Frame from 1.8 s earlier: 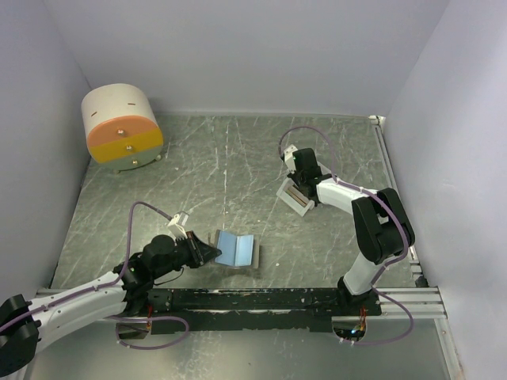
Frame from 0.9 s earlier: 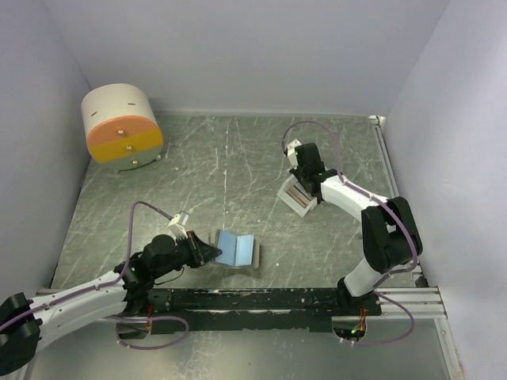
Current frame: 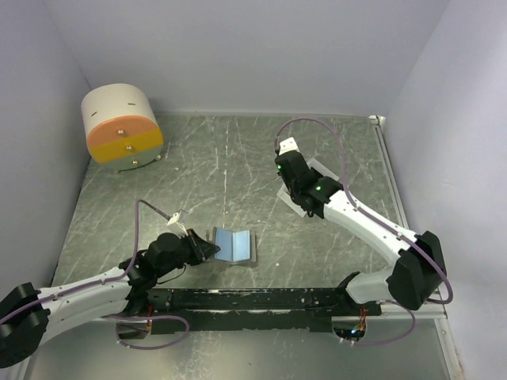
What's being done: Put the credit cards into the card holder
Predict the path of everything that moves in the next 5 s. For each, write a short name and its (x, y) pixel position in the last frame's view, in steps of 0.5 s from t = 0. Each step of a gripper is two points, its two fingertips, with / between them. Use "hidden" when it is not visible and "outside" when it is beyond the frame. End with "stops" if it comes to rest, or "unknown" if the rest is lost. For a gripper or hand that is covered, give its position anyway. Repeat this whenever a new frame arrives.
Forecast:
black credit card: hidden (270, 195) (240, 229) (240, 240) (240, 248) (239, 245) (236, 243) (235, 242) (234, 241) (235, 243) (236, 246)
robot's left gripper: (218, 248)/(218, 248) (217, 249)/(219, 248) (216, 250)/(219, 249) (212, 250)/(216, 249) (210, 251)/(211, 250) stops
robot's right gripper: (301, 181)/(302, 180) (274, 191)/(275, 191) (241, 227)/(242, 227) (244, 242)/(245, 242) (246, 242)/(247, 242) (244, 240)/(245, 240) (240, 238)/(241, 238) (240, 236)/(241, 237) (239, 236)/(240, 236) (241, 239)/(242, 239) (244, 242)/(245, 242)

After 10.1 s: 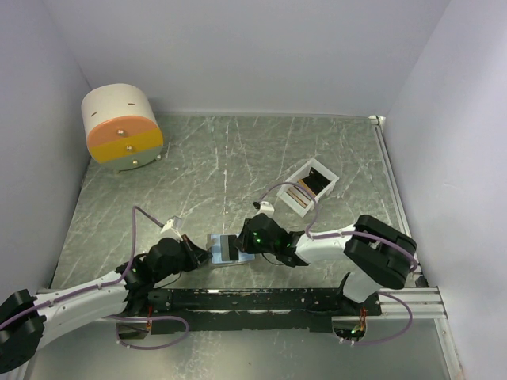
robot's right gripper: (235, 243)/(239, 243) (232, 243)/(239, 243) (226, 247)/(232, 246) (226, 247)/(231, 246) (226, 248)/(230, 247) (230, 222)/(239, 218) (285, 187)/(296, 183) (300, 184)/(311, 180) (303, 185)/(313, 181) (304, 184)/(307, 183) (307, 177)/(308, 177)

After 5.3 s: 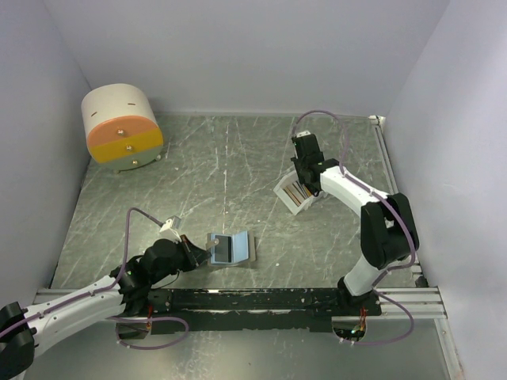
black credit card with logo: hidden hidden (284, 180) (263, 201) (243, 219) (233, 226) (224, 231) (206, 240) (203, 244) stops
robot's left gripper: (209, 253)/(209, 253) (207, 256)/(210, 255) (204, 248)/(213, 244) (210, 232)/(219, 229) (218, 227)/(227, 226) (228, 226)/(230, 226) (221, 227)/(221, 227) (203, 239)/(203, 239) (196, 247)/(196, 247) stops
robot's right gripper: (307, 177)/(309, 176) (308, 171)/(309, 171) (288, 171)/(289, 171) (267, 194)/(268, 194) (251, 211)/(251, 210) (240, 218)/(241, 218) (240, 220)/(244, 219) (220, 236)/(230, 235) (222, 248)/(234, 246) (211, 247)/(230, 243) (215, 246)/(232, 241)

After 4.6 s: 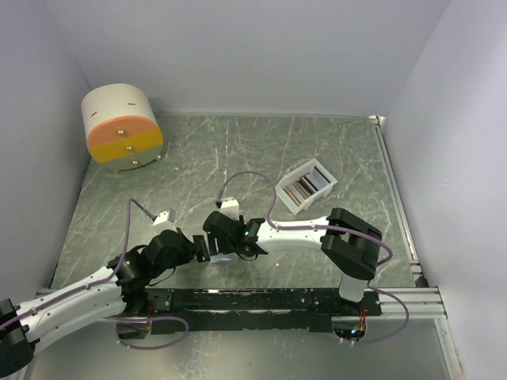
blue card holder: (225, 249) (225, 249) (226, 249) (232, 249) (234, 251) (234, 252) (236, 252) (238, 253) stops
black credit card with logo: (201, 248) (202, 248) (203, 248) (211, 245) (218, 249) (224, 249) (231, 250) (237, 250) stops
robot's left gripper: (198, 247)/(198, 247) (198, 247)/(198, 247) (199, 247)/(199, 247) (205, 242)/(205, 242) (214, 247)/(214, 247) (223, 249)/(223, 249) (230, 248)/(230, 248) stops
robot's right gripper: (212, 247)/(231, 243) (215, 246)/(232, 242) (222, 245)/(233, 243) (233, 244)/(241, 244) (235, 245)/(242, 246) (233, 245)/(244, 247) (240, 235)/(252, 235) (246, 238)/(251, 237) (243, 239)/(248, 237) (251, 241)/(255, 241) (257, 246)/(260, 245)

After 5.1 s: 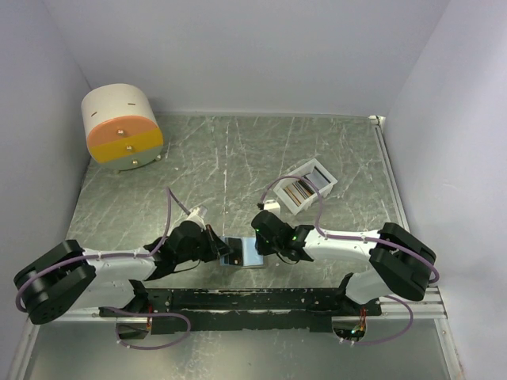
black credit card with logo: (235, 252) (236, 252) (237, 250) (237, 251) (239, 249) (239, 251) (240, 252) (242, 252) (243, 251) stops
robot's left gripper: (232, 250)/(232, 250) (233, 250)/(233, 250) (233, 250)/(233, 250) (234, 250)/(234, 250) (237, 245)/(237, 245) (235, 250)/(235, 250) (237, 250)/(237, 250) (238, 250)/(238, 250) (239, 249)/(239, 249) (241, 247)/(241, 247) (242, 247)/(242, 247)
robot's right gripper: (256, 246)/(260, 245) (258, 245)/(261, 244) (259, 245)/(262, 245) (259, 246)/(262, 245) (259, 246)/(262, 245) (259, 246)/(262, 245) (259, 246)/(262, 245) (259, 246)/(262, 245) (260, 247)/(263, 247) (261, 248)/(264, 248) (263, 245)/(270, 245)

